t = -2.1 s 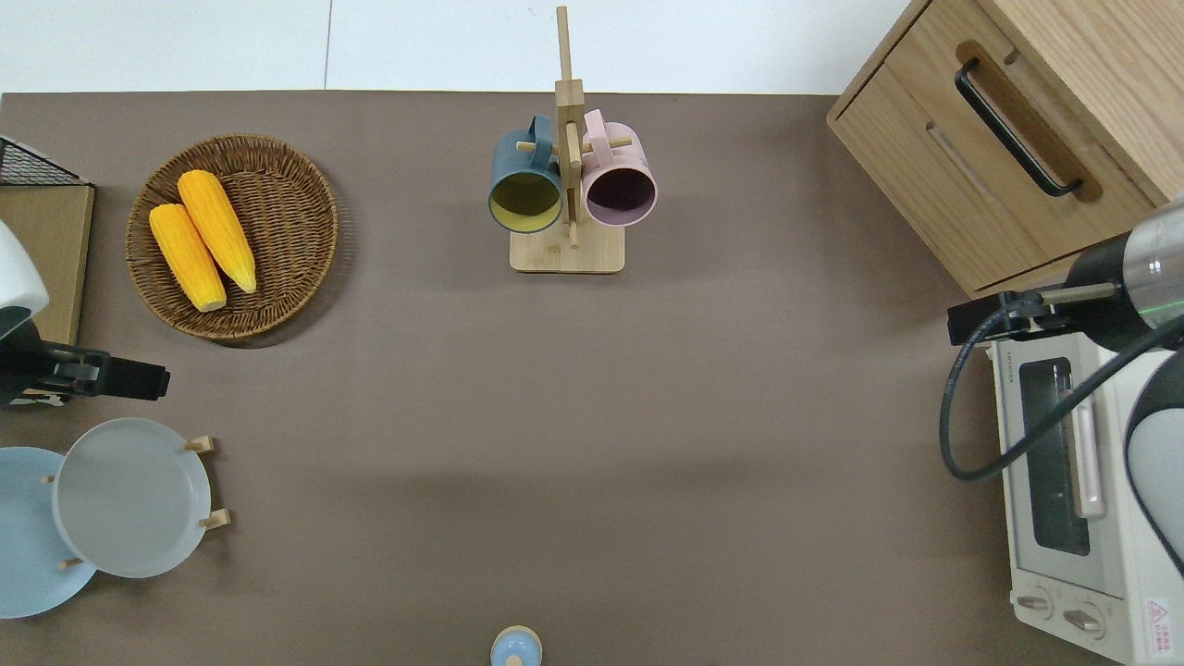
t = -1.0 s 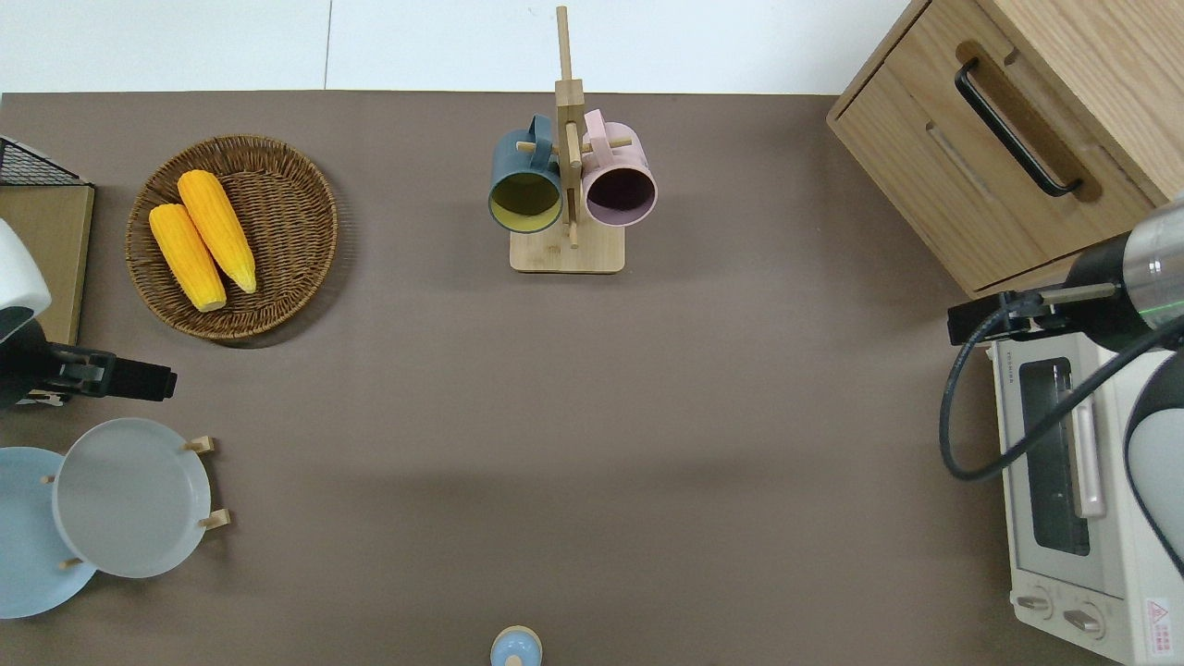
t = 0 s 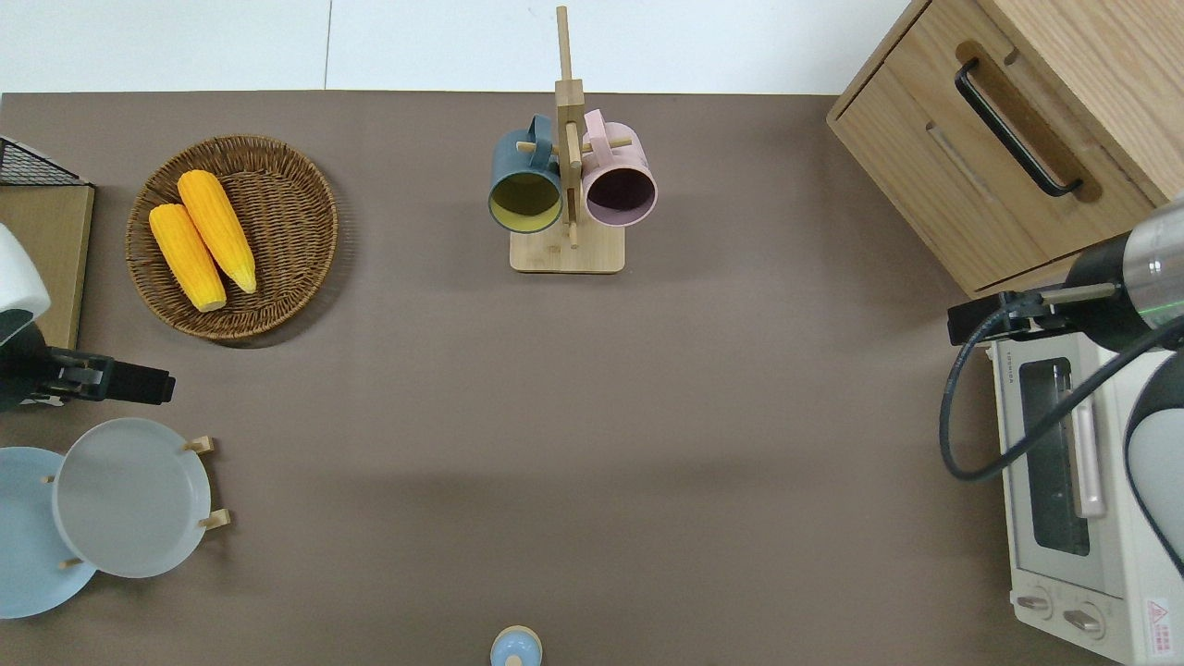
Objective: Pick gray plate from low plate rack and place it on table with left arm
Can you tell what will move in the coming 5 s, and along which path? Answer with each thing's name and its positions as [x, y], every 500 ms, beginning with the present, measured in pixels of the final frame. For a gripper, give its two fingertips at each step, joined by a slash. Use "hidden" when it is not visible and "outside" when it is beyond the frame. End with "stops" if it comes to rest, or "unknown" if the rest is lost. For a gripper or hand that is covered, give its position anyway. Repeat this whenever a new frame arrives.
left gripper: [170, 385]/[174, 381] [156, 399]/[162, 395] [101, 427]/[110, 425] [81, 454]/[92, 451] [93, 477]/[104, 472] [100, 484]/[110, 479] [107, 486]/[117, 480] [114, 488]/[126, 482] [121, 490]/[136, 484] [118, 487]/[123, 485] [116, 486]/[119, 484]

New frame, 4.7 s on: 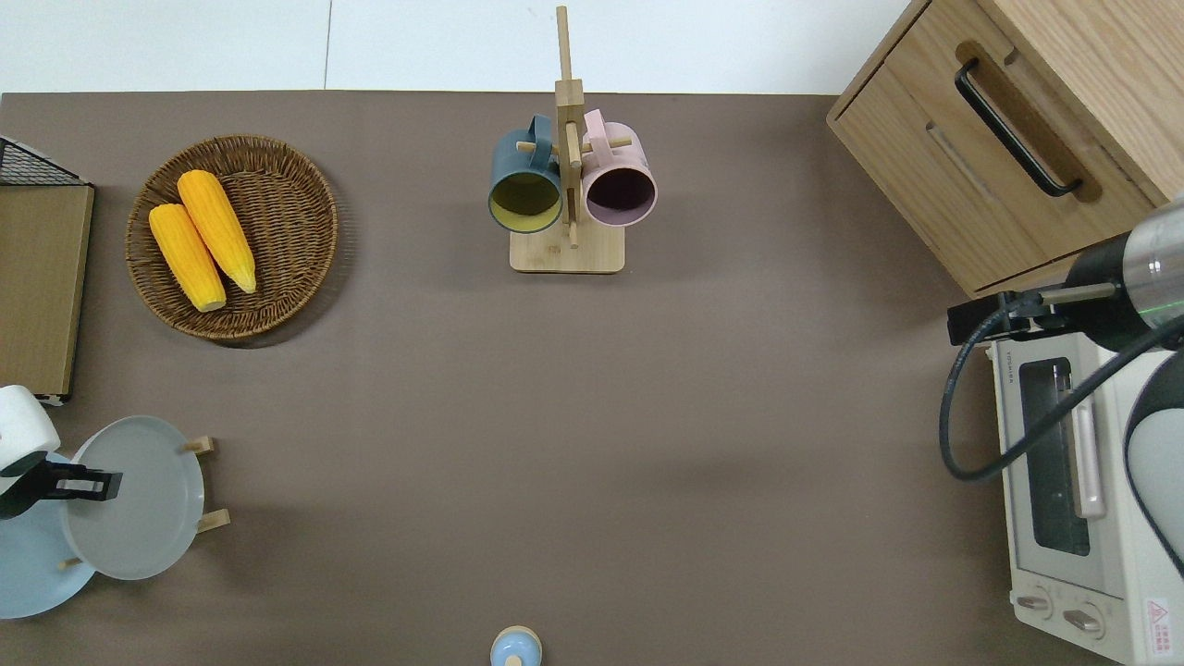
gray plate: [131, 498] [130, 498] [117, 498] [85, 502] [72, 514] [176, 521] [201, 517] [242, 510] [282, 502] [307, 495] [316, 494]
left gripper: [117, 487]/[120, 485] [115, 485]/[119, 483] [101, 483]/[105, 482] [66, 481]/[70, 480] [50, 488]/[56, 487] [147, 494]/[151, 492] [171, 489]/[175, 487] [213, 484]/[216, 484] [255, 479]/[257, 478] [282, 474]/[283, 472] [290, 474]/[292, 472]

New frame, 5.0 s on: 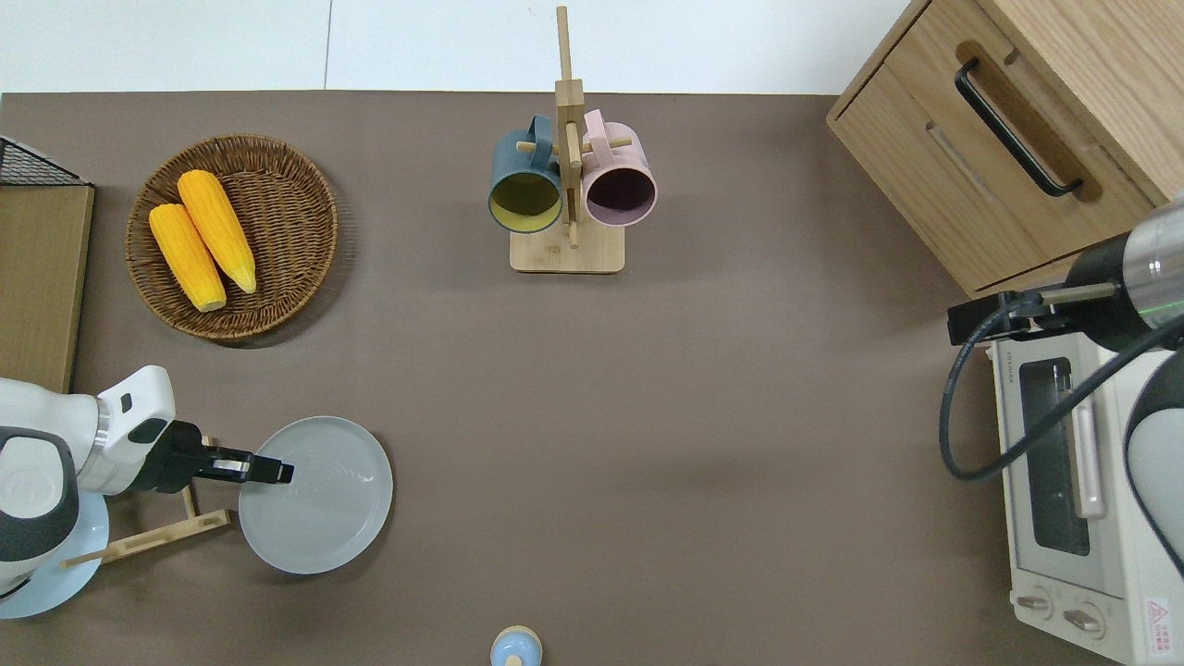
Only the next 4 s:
gray plate: [316, 494] [330, 492] [339, 492] [348, 492] stops
left gripper: [290, 474]/[292, 472] [304, 472]/[306, 470] [309, 466]/[310, 465] [313, 460]/[313, 459] [316, 453]/[316, 453] [251, 429]/[255, 427] [184, 399]/[189, 397] [167, 393]/[172, 390] [224, 388]/[228, 385]

